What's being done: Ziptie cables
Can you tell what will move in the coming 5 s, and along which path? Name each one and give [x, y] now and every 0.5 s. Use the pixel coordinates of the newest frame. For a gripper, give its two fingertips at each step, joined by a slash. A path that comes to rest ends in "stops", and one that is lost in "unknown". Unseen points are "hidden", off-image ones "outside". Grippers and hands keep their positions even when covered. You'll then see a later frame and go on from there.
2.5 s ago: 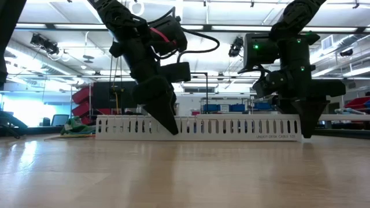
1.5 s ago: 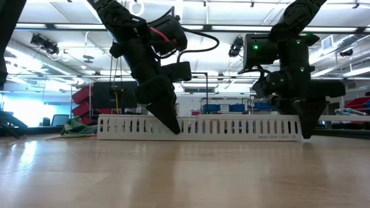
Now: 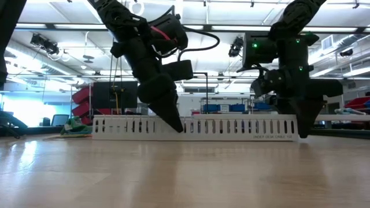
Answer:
robot's left gripper: [181, 129]/[181, 131] [182, 128]/[182, 130] [182, 129]/[182, 130] [179, 130]/[178, 132] [175, 132]/[174, 133] [174, 132]/[174, 134] [174, 133]/[173, 135] [174, 133]/[173, 135] [174, 133]/[174, 135] [179, 131]/[179, 133] [180, 130]/[180, 132]
robot's right gripper: [302, 137]/[289, 136] [298, 137]/[286, 136] [307, 133]/[289, 131] [334, 131]/[310, 130] [353, 135]/[326, 133] [347, 136]/[322, 131] [338, 120]/[314, 118] [290, 95]/[278, 95] [275, 76]/[275, 76] [270, 98]/[270, 98] [269, 106]/[269, 106]

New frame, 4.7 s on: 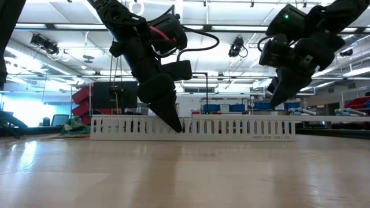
white slotted cable duct: [193, 128] [194, 128] [194, 128] [197, 127] [197, 127] [197, 128] [197, 128] [198, 128] [198, 128] [200, 128] [204, 127]
long white duct cover: [294, 117] [295, 118] [293, 118] [295, 117] [287, 118] [285, 118] [285, 118] [286, 118] stops
bundle of colored cables: [75, 136] [76, 136] [76, 136] [79, 134] [79, 135] [79, 136] [79, 136] [80, 136] [80, 136] [82, 136] [85, 135]
robot's left gripper: [179, 131]/[179, 132] [180, 130]/[180, 132] [181, 130]/[181, 131] [183, 129]/[183, 130] [184, 128]/[184, 129] [184, 128]/[185, 129] [170, 134]/[168, 137] [166, 126]/[164, 127] [162, 127]/[161, 128] [163, 126]/[162, 128] [168, 124]/[167, 125]
robot's right gripper: [271, 106]/[271, 106] [270, 111]/[270, 112] [265, 114]/[265, 114] [261, 110]/[261, 110] [256, 122]/[256, 122] [251, 117]/[251, 117] [253, 119]/[253, 119] [257, 121]/[257, 121] [257, 121]/[257, 121] [255, 119]/[255, 119] [251, 117]/[251, 117]

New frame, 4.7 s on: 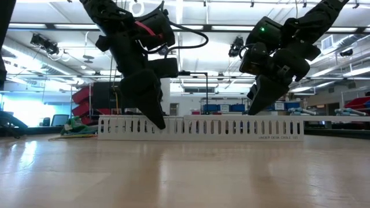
white slotted cable duct: [201, 128] [206, 127] [204, 128] [204, 128] [205, 128] [207, 127] stops
long white duct cover: [287, 118] [290, 118] [292, 118] [293, 118] [293, 118] [296, 117] stops
robot's left gripper: [166, 125]/[165, 127] [170, 123]/[169, 124] [180, 124]/[179, 123] [180, 127]/[180, 127] [181, 126]/[181, 127] [185, 125]/[185, 124] [183, 126]/[183, 125] [188, 122]/[189, 120] stops
robot's right gripper: [253, 118]/[253, 118] [250, 116]/[250, 116] [252, 118]/[252, 118] [252, 118]/[252, 118] [249, 115]/[249, 115] [247, 113]/[247, 114] [250, 115]/[250, 115] [250, 116]/[250, 116] [249, 115]/[249, 115] [247, 113]/[247, 113] [245, 118]/[245, 118]

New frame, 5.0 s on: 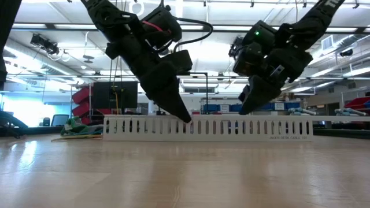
white slotted cable duct: [208, 128] [207, 128] [205, 128] [203, 128] [202, 128] [203, 128] [205, 128] [207, 128] [212, 128] [217, 128] [218, 128]
long white duct cover: [297, 118] [293, 118] [291, 118] [290, 118] [289, 118] [288, 118] [287, 118] [286, 118] [286, 118] [288, 118] [289, 118]
bundle of colored cables: [87, 136] [87, 136] [86, 136] [85, 136] [84, 136] [85, 136] [87, 136] [89, 136] [94, 136] [98, 136] [99, 136]
robot's left gripper: [189, 121]/[190, 120] [187, 122]/[189, 122] [187, 122]/[189, 121] [187, 122]/[189, 122] [180, 127]/[179, 128] [170, 133]/[168, 135] [171, 132]/[171, 133] [176, 130]/[176, 131] [181, 127]/[181, 127] [170, 132]/[167, 135] [161, 137]/[156, 140]
robot's right gripper: [245, 118]/[245, 118] [231, 115]/[231, 115] [229, 107]/[229, 107] [237, 117]/[237, 117] [237, 121]/[237, 121] [238, 121]/[238, 121] [235, 119]/[235, 119] [230, 115]/[230, 115] [233, 116]/[233, 116] [239, 120]/[239, 120] [241, 121]/[241, 121]

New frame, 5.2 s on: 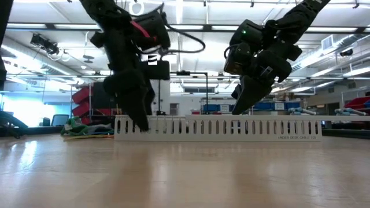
long white duct cover: [290, 118] [290, 118] [290, 118] [290, 118] [289, 118] [289, 118] [285, 118] [277, 117] [273, 117] stops
bundle of colored cables: [99, 136] [99, 136] [99, 136] [96, 136] [95, 136] [94, 136] stops
robot's left gripper: [151, 132]/[146, 134] [140, 129]/[134, 130] [154, 132]/[149, 132] [166, 131]/[163, 131] [172, 128]/[169, 128] [173, 127]/[172, 127] [174, 127]/[173, 127] [175, 126]/[174, 126] [168, 126]/[164, 125] [150, 119]/[145, 119] [149, 127]/[144, 127]
robot's right gripper: [241, 121]/[241, 121] [241, 121]/[241, 121] [240, 121]/[240, 121] [239, 120]/[239, 120] [238, 119]/[238, 119] [236, 118]/[236, 118] [234, 121]/[234, 121] [222, 122]/[222, 122] [219, 126]/[219, 127] stops

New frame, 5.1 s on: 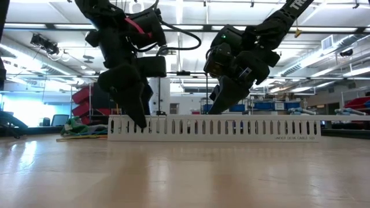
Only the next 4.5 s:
robot's left gripper: [150, 126]/[144, 127] [151, 126]/[147, 126] [154, 125]/[150, 125] [156, 123]/[151, 124] [162, 120]/[158, 120] [163, 130]/[160, 131] [165, 128]/[162, 129] [166, 128]/[163, 129] [167, 127]/[164, 128] [169, 126]/[166, 127]
robot's right gripper: [219, 127]/[219, 127] [217, 126]/[217, 126] [214, 124]/[214, 124] [215, 124]/[215, 124] [216, 125]/[216, 125] [216, 125]/[216, 125] [216, 125]/[216, 125] [214, 123]/[214, 123] [211, 121]/[211, 121] [212, 113]/[212, 113]

